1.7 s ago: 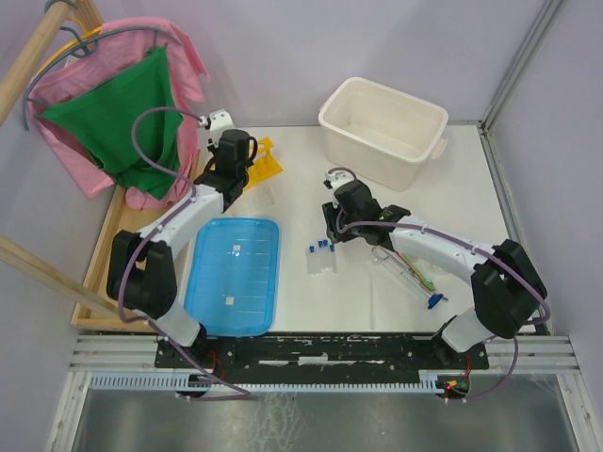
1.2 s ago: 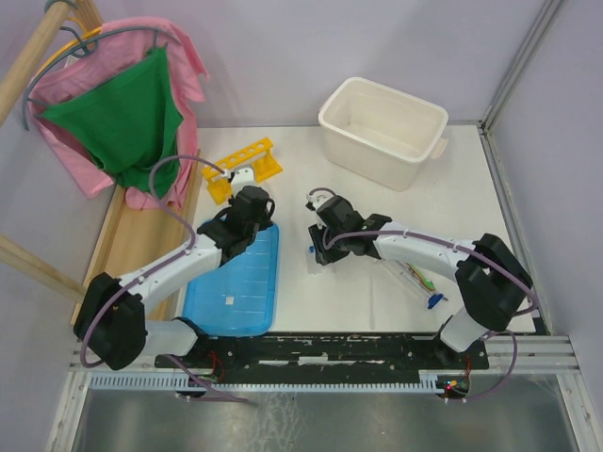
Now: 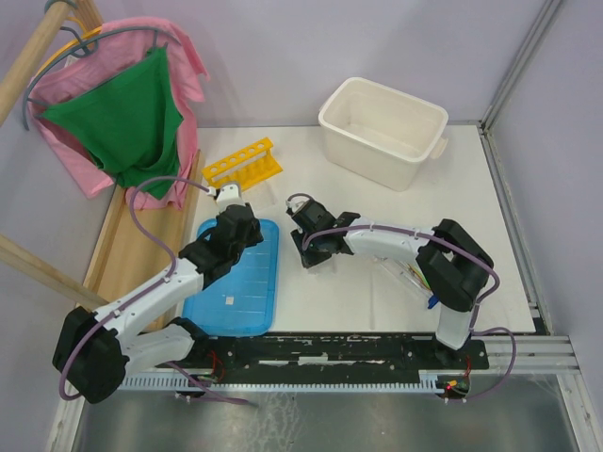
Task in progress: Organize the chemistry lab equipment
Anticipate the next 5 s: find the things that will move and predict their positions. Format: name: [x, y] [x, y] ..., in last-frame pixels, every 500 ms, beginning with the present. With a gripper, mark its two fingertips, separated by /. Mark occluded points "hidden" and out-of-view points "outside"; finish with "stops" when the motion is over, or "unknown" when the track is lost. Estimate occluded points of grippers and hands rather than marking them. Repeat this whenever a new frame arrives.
robot's left gripper: [250, 226]/[258, 224] [249, 230]/[257, 228] [248, 233]/[256, 231] [268, 236]/[276, 234] [281, 255]/[288, 252] [284, 259]/[291, 256] [287, 260]/[293, 258] [291, 264]/[296, 262] [294, 265]/[296, 264] [286, 250]/[288, 249] [248, 173]/[251, 172]
robot's right gripper: [305, 264]/[311, 261] [305, 267]/[311, 264] [304, 267]/[304, 267] [302, 279]/[302, 279] [306, 280]/[306, 280] [305, 279]/[305, 279] [305, 281]/[305, 281] [303, 281]/[303, 281] [304, 281]/[304, 281] [302, 279]/[313, 271] [330, 263]/[342, 257]

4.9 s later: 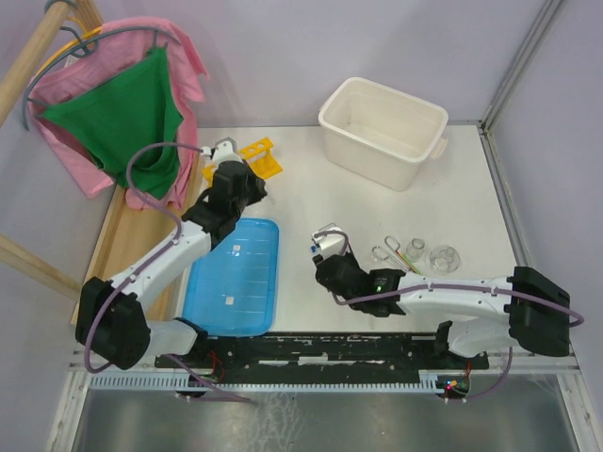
robot's left gripper: [259, 183]/[262, 182] [245, 156]/[247, 155] [243, 144]/[246, 143] [243, 144]/[246, 144] [245, 148]/[247, 147] [245, 151]/[248, 150] [243, 155]/[250, 153] [251, 176]/[258, 174] [265, 226]/[271, 225] [265, 236]/[272, 235] [266, 238]/[272, 237]
robot's right gripper: [326, 268]/[339, 261] [331, 259]/[344, 253] [323, 250]/[335, 244] [321, 247]/[333, 242] [322, 246]/[333, 241] [321, 247]/[332, 242] [320, 249]/[331, 244] [328, 250]/[335, 247] [322, 258]/[326, 257] [321, 265]/[325, 263] [321, 268]/[325, 266]

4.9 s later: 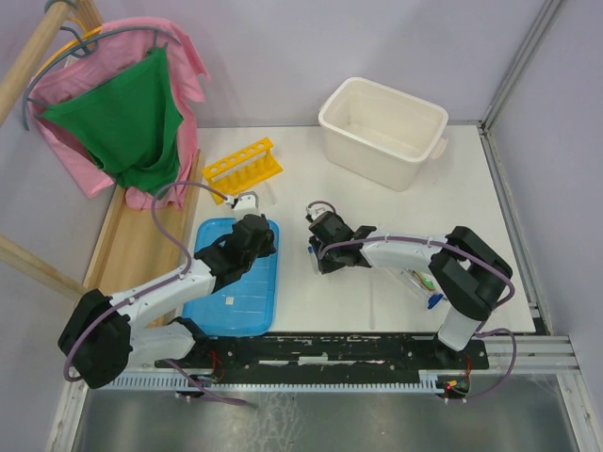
robot's left gripper: [265, 237]/[272, 236] [266, 239]/[272, 238] [275, 242]/[282, 241] [295, 235]/[304, 232] [303, 246]/[312, 243] [308, 246]/[315, 243] [313, 245]/[314, 245] [312, 246]/[314, 246] [313, 248]/[313, 248] [300, 226]/[300, 226] [253, 171]/[253, 171]
robot's right gripper: [321, 268]/[325, 266] [320, 268]/[322, 267] [317, 261]/[319, 260] [324, 273]/[326, 272] [324, 265]/[325, 264] [321, 266]/[322, 266] [320, 268]/[322, 267] [320, 269]/[322, 268] [318, 271]/[325, 267] [324, 265]/[336, 258] [334, 263]/[348, 256]

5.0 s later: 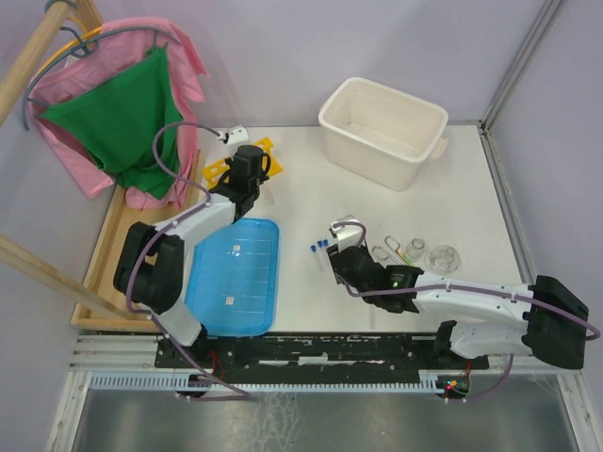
robot's left gripper: [253, 167]/[253, 167] [258, 140]/[258, 140] [252, 137]/[252, 137] [251, 140]/[251, 140] [253, 139]/[253, 139] [255, 139]/[255, 139] [257, 143]/[257, 143] [253, 153]/[261, 152] [256, 179]/[263, 177] [258, 236]/[265, 234] [262, 244]/[269, 243]
robot's right gripper: [336, 261]/[350, 255] [345, 255]/[358, 250] [340, 253]/[353, 248] [341, 252]/[354, 248] [340, 252]/[353, 248] [340, 252]/[352, 248] [340, 253]/[352, 249] [339, 253]/[352, 248] [340, 248]/[352, 244] [339, 258]/[348, 255] [340, 262]/[348, 259]

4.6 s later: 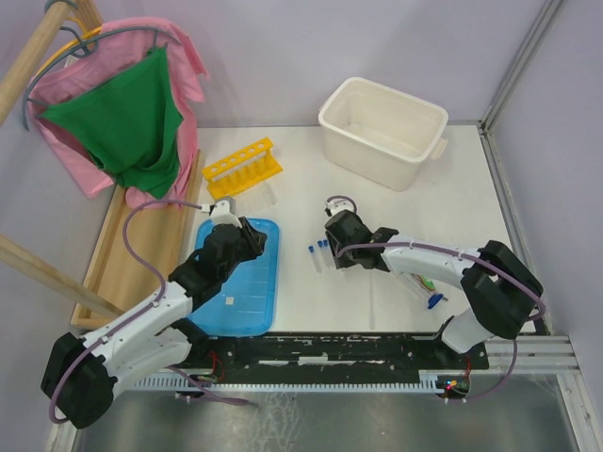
blue-capped test tube: [339, 258] hidden hidden hidden [324, 258] [324, 258] [321, 256] [319, 254] hidden hidden hidden
robot's left gripper: [258, 236]/[264, 234] [264, 246]/[270, 244] [274, 243]/[281, 242] [306, 236]/[313, 234] [312, 246]/[320, 245] [310, 250]/[318, 248] [317, 248]/[318, 248] [281, 218]/[283, 218] [227, 175]/[228, 175] [231, 178]/[232, 178] [234, 178]/[235, 178]
robot's right gripper: [338, 258]/[347, 255] [341, 265]/[348, 262] [348, 261]/[348, 261] [332, 270]/[332, 270] [325, 266]/[325, 266] [325, 267]/[325, 267] [324, 269]/[326, 268] [321, 270]/[332, 263] [326, 267]/[338, 261] [329, 259]/[341, 253] [328, 258]/[339, 252]

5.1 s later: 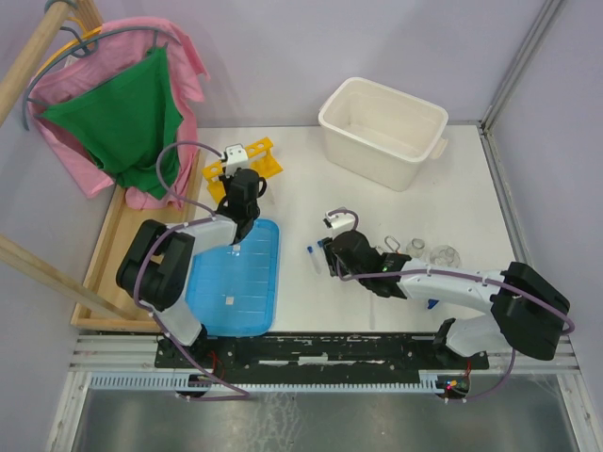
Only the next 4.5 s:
robot's left gripper: [234, 177]/[235, 177] [235, 178]/[236, 177] [235, 179]/[236, 178] [235, 178]/[236, 178] [235, 179]/[237, 178] [236, 179]/[237, 178] [238, 186]/[240, 186] [231, 184]/[243, 180] [254, 195]/[265, 193] [265, 232]/[274, 230]

